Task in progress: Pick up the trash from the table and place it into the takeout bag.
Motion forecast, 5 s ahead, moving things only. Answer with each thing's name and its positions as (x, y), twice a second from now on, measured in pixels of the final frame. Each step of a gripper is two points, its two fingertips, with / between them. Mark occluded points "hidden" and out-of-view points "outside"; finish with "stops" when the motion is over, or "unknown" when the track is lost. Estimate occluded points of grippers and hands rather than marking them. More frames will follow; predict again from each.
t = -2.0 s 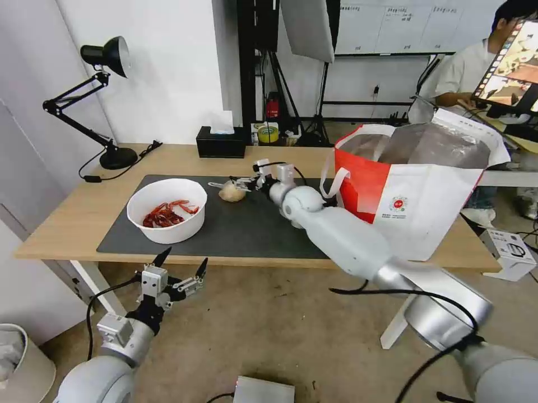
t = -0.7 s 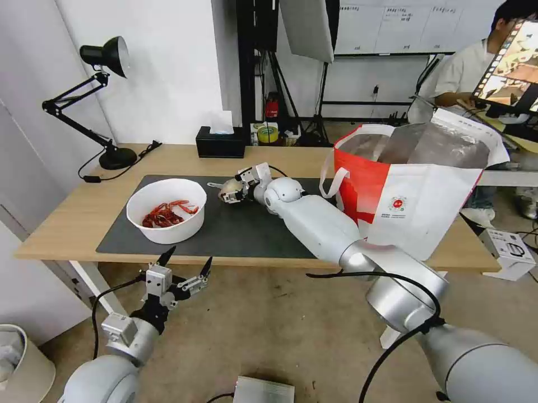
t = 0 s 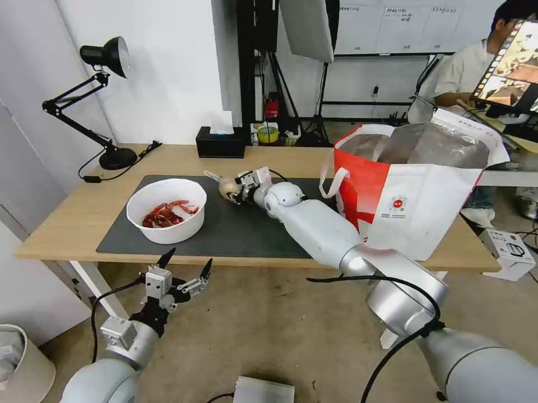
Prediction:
beige food scrap in knotted plastic wrap: (229, 188) (237, 178) (290, 150) (365, 114) (404, 117) hidden hidden hidden hidden hidden hidden
robot's left gripper: (173, 250)/(212, 260) (173, 251)/(212, 261) (174, 253)/(213, 263) (179, 257)/(218, 268) (183, 257)/(223, 269) (181, 259)/(222, 271) (182, 258)/(222, 270) (177, 252)/(218, 263) (174, 250)/(215, 261) (173, 253)/(214, 263) (171, 258)/(210, 269)
robot's right gripper: (238, 191)/(229, 195) (237, 187)/(236, 187) (251, 166)/(250, 167) (346, 126)/(344, 126) (413, 131)/(411, 132) (424, 136)/(398, 141) (431, 137)/(385, 144) (344, 165)/(310, 177) (342, 228)/(308, 242) (354, 245)/(319, 255) (353, 243)/(318, 253)

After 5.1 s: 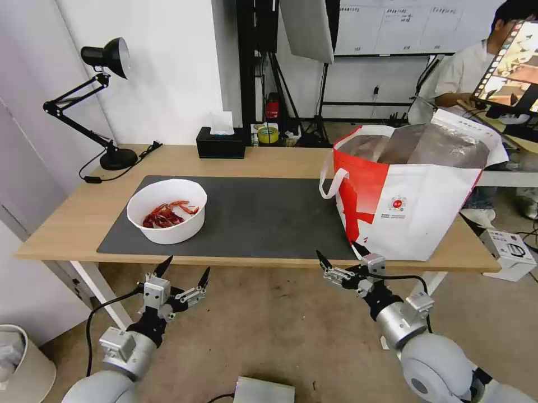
white bowl with crayfish shells: (167, 211) (167, 211) (167, 211) (167, 211) (167, 211) (167, 211) (167, 211) (169, 212) (176, 214) (188, 209) (237, 172)
robot's left gripper: (170, 258)/(209, 269) (138, 213)/(178, 220) (103, 189)/(142, 190) (97, 209)/(133, 203) (107, 210)/(140, 202) (115, 218)/(147, 210) (120, 222)/(151, 214) (133, 222)/(149, 219) (142, 222)/(144, 222) (158, 198)/(158, 198) (199, 159)/(199, 159)

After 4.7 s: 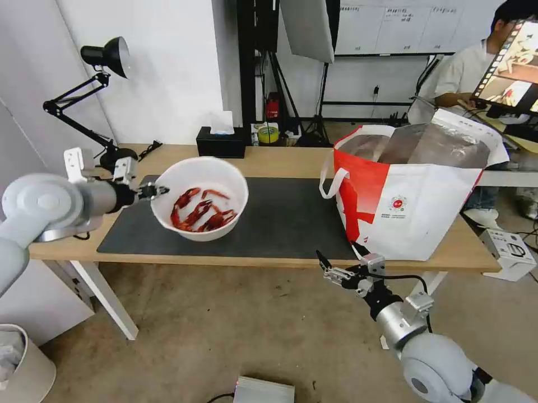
white bowl with crayfish shells: (200, 199) (262, 154) (325, 102) (383, 97) (395, 118) (387, 135) (392, 170) (377, 193) stops
robot's left gripper: (169, 187)/(169, 187) (230, 139)/(230, 139) (286, 93)/(286, 93) (338, 88)/(338, 88) (348, 106)/(348, 106) (348, 120)/(348, 120) (361, 143)/(364, 144) (324, 90)/(358, 97) (198, 126)/(235, 137) (155, 178)/(194, 188) (122, 241)/(163, 244)

